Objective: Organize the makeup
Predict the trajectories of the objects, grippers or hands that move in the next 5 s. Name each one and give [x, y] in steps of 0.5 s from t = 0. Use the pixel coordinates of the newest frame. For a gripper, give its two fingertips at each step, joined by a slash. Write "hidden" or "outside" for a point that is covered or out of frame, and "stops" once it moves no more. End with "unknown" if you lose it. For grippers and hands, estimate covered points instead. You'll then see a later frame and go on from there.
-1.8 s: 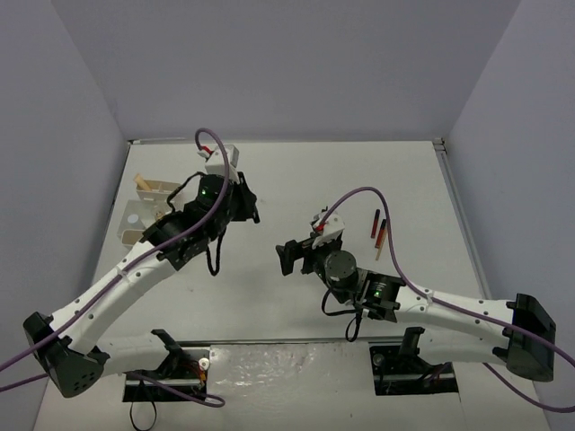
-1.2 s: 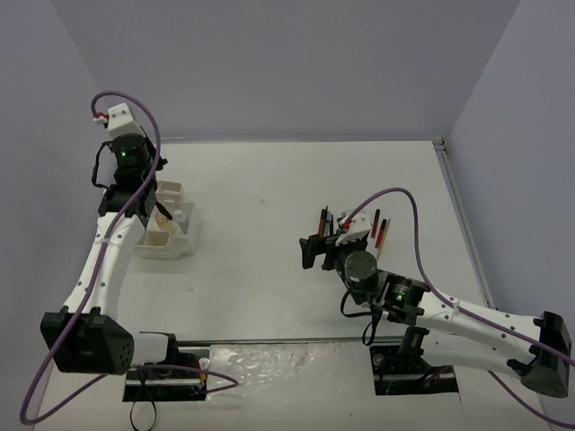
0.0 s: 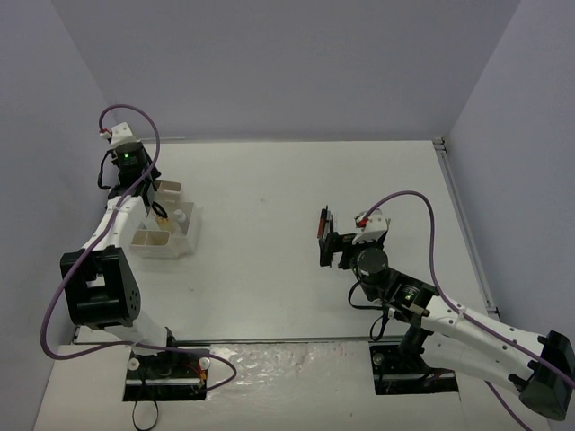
dark red lip gloss with black cap: hidden hidden hidden hidden hidden hidden [326, 204] hidden hidden [262, 224] hidden
robot's left gripper: [138, 169]/[146, 166] [132, 171]/[151, 162] [166, 189]/[199, 180] [190, 241]/[220, 236] [192, 241]/[221, 237] [192, 241]/[221, 237] [204, 236]/[231, 230] [231, 211]/[256, 204] [262, 221]/[275, 220] [267, 220]/[272, 220] [206, 171]/[211, 171]
robot's right gripper: [321, 239]/[354, 234] [327, 239]/[361, 238] [345, 232]/[374, 238] [371, 223]/[386, 229] [369, 223]/[379, 227] [369, 223]/[372, 224] [333, 213]/[337, 213] [273, 232]/[276, 230] [265, 234]/[268, 231] [258, 238]/[280, 223] [290, 233]/[323, 220]

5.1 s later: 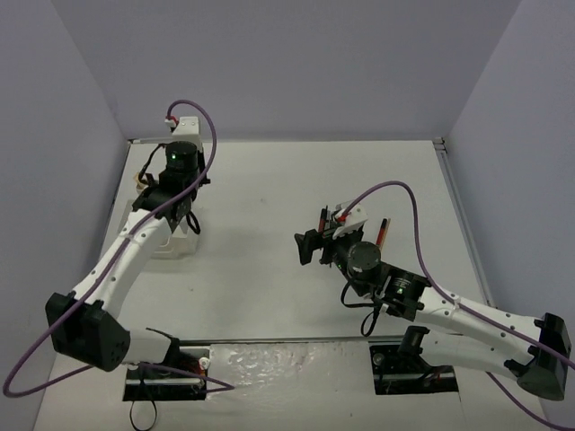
bright red lip gloss with black cap: [380, 233] hidden hidden hidden hidden hidden hidden hidden hidden hidden [277, 218]
robot's left gripper: [191, 165]/[197, 165] [165, 156]/[170, 155] [167, 174]/[171, 174] [153, 177]/[179, 172] [148, 173]/[183, 163] [179, 229]/[212, 226] [180, 230]/[213, 228] [180, 230]/[213, 228] [180, 230]/[213, 228] [189, 228]/[220, 225] [229, 215]/[255, 211]
robot's right gripper: [296, 234]/[330, 222] [325, 234]/[360, 227] [334, 235]/[368, 229] [339, 236]/[373, 234] [360, 226]/[389, 233] [365, 232]/[383, 238] [366, 233]/[380, 239] [366, 235]/[379, 240] [368, 233]/[374, 235] [355, 228]/[358, 229] [291, 226]/[294, 224]

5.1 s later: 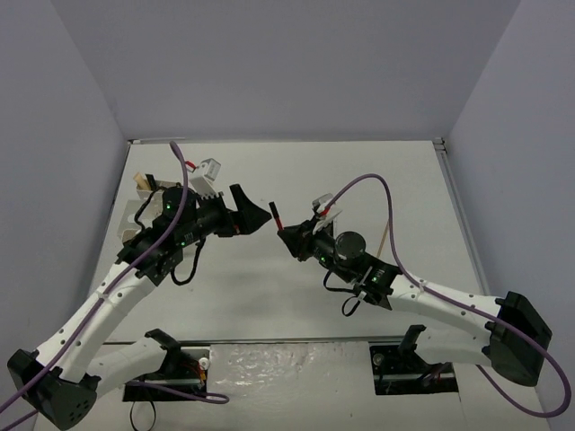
bright red lip gloss with black cap: [277, 218] hidden hidden [240, 204] hidden hidden hidden hidden hidden hidden hidden
robot's left gripper: [243, 215]/[269, 213] [266, 220]/[281, 220] [272, 220]/[276, 220] [227, 189]/[232, 189] [166, 168]/[170, 167] [161, 166]/[166, 165] [157, 173]/[171, 170] [137, 164]/[169, 154] [174, 225]/[206, 220] [178, 235]/[210, 232] [178, 235]/[210, 232]
robot's right gripper: [280, 230]/[283, 228] [272, 234]/[275, 232] [269, 235]/[277, 229] [269, 241]/[297, 225] [281, 241]/[311, 227] [292, 241]/[322, 228] [293, 242]/[323, 229] [296, 235]/[325, 232] [310, 227]/[325, 229] [312, 230]/[321, 231] [311, 230]/[318, 231]

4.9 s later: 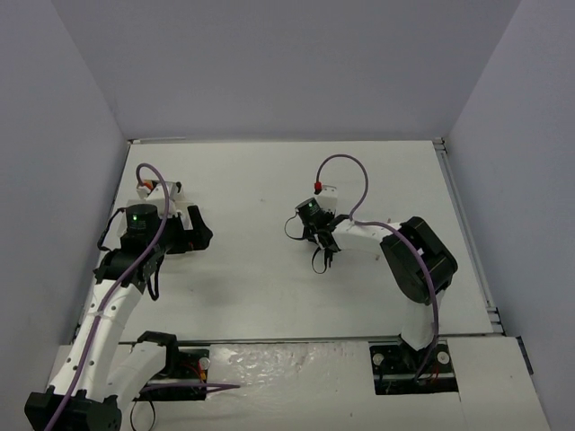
brick red lip gloss with black cap: hidden hidden [264, 221] [245, 231] [237, 235] [238, 234] hidden hidden hidden hidden [173, 188]
robot's left gripper: [178, 235]/[210, 232] [178, 235]/[210, 232] [191, 235]/[220, 229] [212, 225]/[236, 217] [235, 231]/[245, 228] [232, 224]/[237, 223] [165, 170]/[170, 169] [150, 166]/[155, 165] [157, 170]/[162, 169] [156, 177]/[172, 173] [136, 170]/[169, 159]
robot's right gripper: [312, 231]/[320, 232] [312, 228]/[315, 228] [270, 234]/[273, 233] [242, 249]/[245, 247] [240, 247]/[243, 245] [234, 251]/[259, 235] [262, 241]/[291, 228] [288, 236]/[318, 227] [291, 239]/[320, 230] [294, 241]/[323, 233] [303, 245]/[326, 243]

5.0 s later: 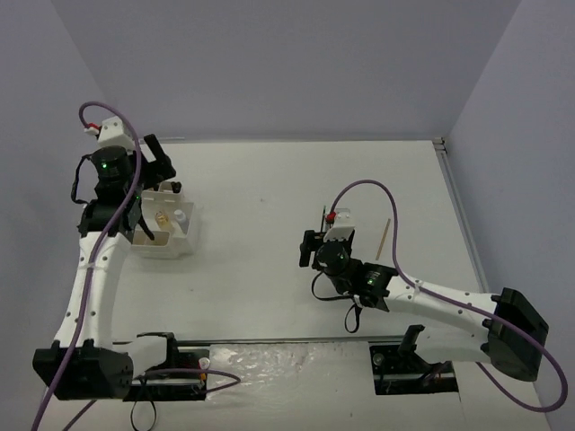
thin black liner brush: [322, 228] hidden [322, 228] [316, 227] [309, 227] [248, 230] [230, 231] [231, 229] [210, 231] [140, 216] hidden
robot's left gripper: [136, 170]/[169, 159] [182, 241]/[214, 241] [182, 249]/[214, 249] [182, 248]/[214, 249] [184, 249]/[215, 249] [199, 239]/[226, 233] [219, 231]/[237, 226] [233, 228]/[235, 227] [200, 217]/[203, 217] [122, 201]/[125, 200] [111, 205]/[114, 203]
robot's right gripper: [303, 245]/[326, 243] [310, 244]/[322, 245] [314, 227]/[323, 229] [315, 227]/[320, 228] [306, 229]/[307, 229] [251, 240]/[253, 239] [235, 246]/[236, 245] [235, 243]/[237, 241] [244, 250]/[273, 231] [294, 235]/[327, 225] [307, 238]/[339, 229]

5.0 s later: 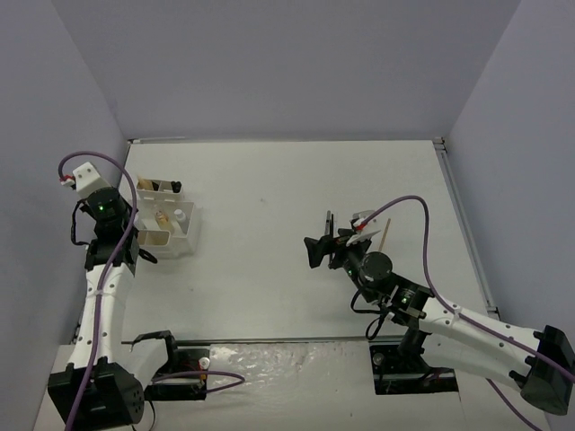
gray makeup pencil: [327, 229] [327, 229] [327, 229] [327, 229] [327, 229] [327, 229] [322, 228] [302, 226] [281, 223] [260, 221] hidden
long black makeup brush: [332, 241] [332, 241] [332, 241] [332, 241] hidden hidden hidden hidden hidden [293, 233] [271, 230]
slim black makeup pencil: [332, 237] [332, 237] [332, 237] [332, 237] hidden hidden hidden hidden hidden [358, 235] [358, 235]
robot's left gripper: [110, 203]/[113, 201] [114, 213]/[118, 211] [102, 221]/[122, 207] [137, 204]/[171, 193] [181, 236]/[211, 233] [181, 235]/[211, 233] [181, 235]/[211, 233] [180, 234]/[210, 232] [188, 235]/[216, 232] [223, 232]/[247, 230] [246, 226]/[268, 225]
robot's right gripper: [306, 238]/[338, 229] [309, 238]/[341, 230] [313, 240]/[346, 235] [322, 242]/[344, 243] [323, 255]/[333, 257] [324, 260]/[331, 261] [321, 255]/[326, 255] [323, 255]/[324, 255] [331, 260]/[332, 260] [293, 251]/[295, 250] [269, 250]/[271, 249]

